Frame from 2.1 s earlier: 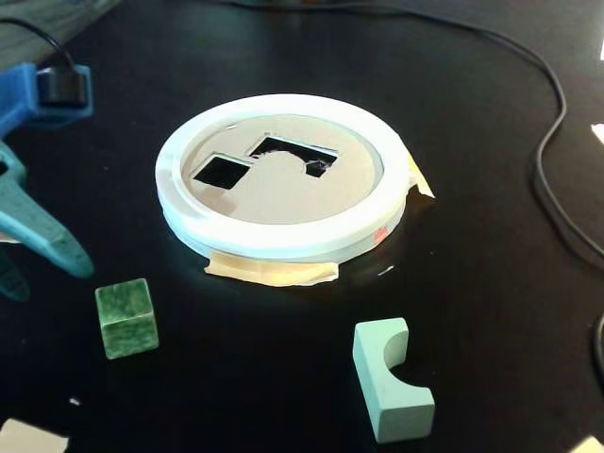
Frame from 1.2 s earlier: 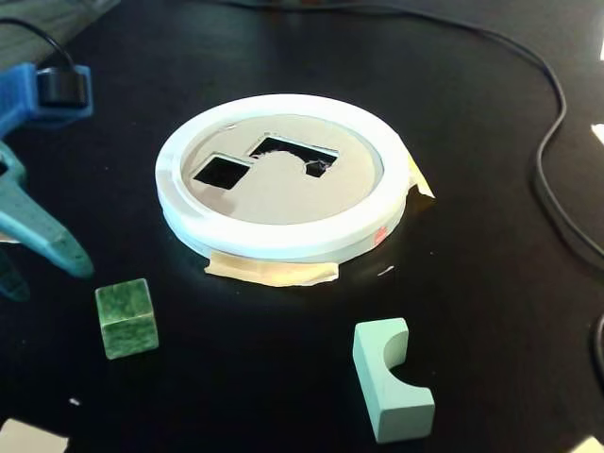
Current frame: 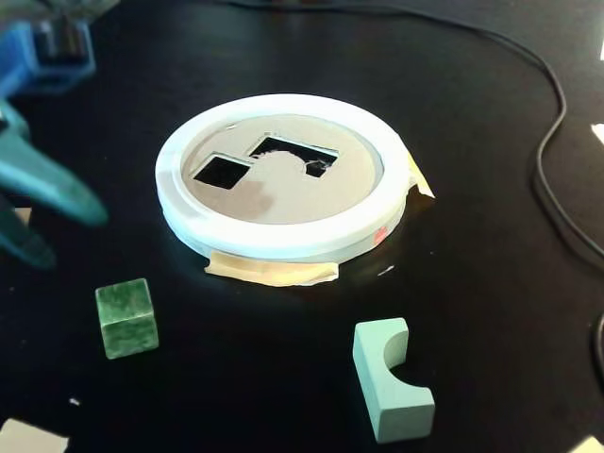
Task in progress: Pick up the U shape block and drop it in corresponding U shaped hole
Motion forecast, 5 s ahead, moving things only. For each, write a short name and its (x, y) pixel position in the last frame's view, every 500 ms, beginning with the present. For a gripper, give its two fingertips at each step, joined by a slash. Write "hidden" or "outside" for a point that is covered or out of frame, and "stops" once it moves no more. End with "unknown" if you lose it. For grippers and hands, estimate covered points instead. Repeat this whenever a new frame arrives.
mint green U-shaped block: (392, 380) (392, 380) (392, 380) (392, 380) (392, 380) (389, 382) (376, 389) (361, 393) (338, 391) (316, 386) (293, 353)
gripper: (52, 227)/outside (100, 124)/(19, 185) (302, 222)/(124, 255) (349, 292)/(164, 309) (348, 313)/(164, 323) (336, 352)/(169, 350) (335, 372)/(228, 369) (324, 388)/(221, 381) (325, 392)/(284, 389) (302, 374)/(271, 371) (286, 364)/(286, 364)

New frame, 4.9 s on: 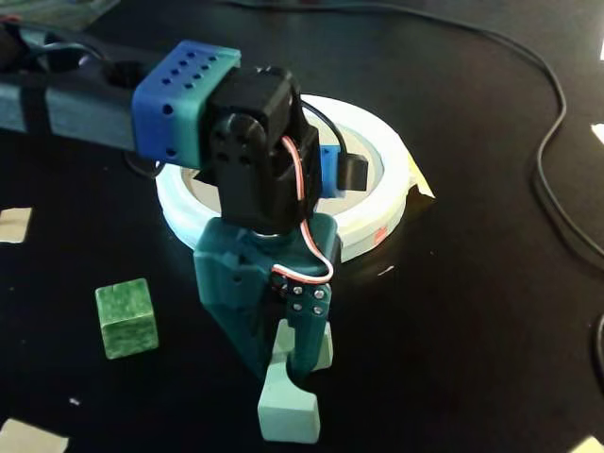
mint green U-shaped block: (294, 380) (289, 243) (297, 34) (267, 23) (262, 90) (258, 147) (291, 147) stops
gripper: (294, 371)/(293, 371) (295, 269)/(295, 269) (305, 12)/(304, 12) (277, 18)/(277, 18) (265, 91)/(265, 91) (260, 146)/(260, 145) (291, 148)/(291, 147) (292, 148)/(292, 148) (316, 119)/(340, 45) (307, 74)/(282, 7) outside

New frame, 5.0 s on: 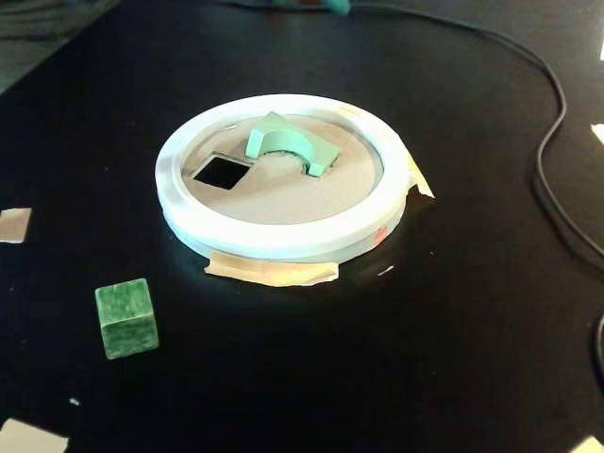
gripper: outside outside outside (230, 65)/(132, 69) (257, 77)/(171, 89) (271, 99)/(187, 109) (277, 126)/(194, 129) (286, 139)/(202, 139) (256, 132)/(169, 122) (178, 131)/(73, 125) (71, 187)/outside

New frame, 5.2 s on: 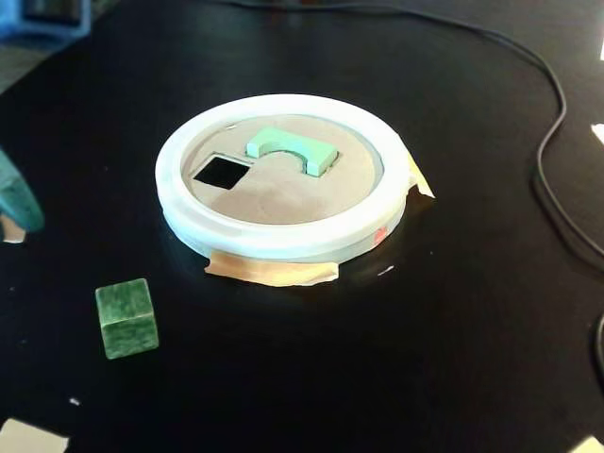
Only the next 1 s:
gripper: (14, 218)/outside (2, 246)/outside (4, 276)/outside

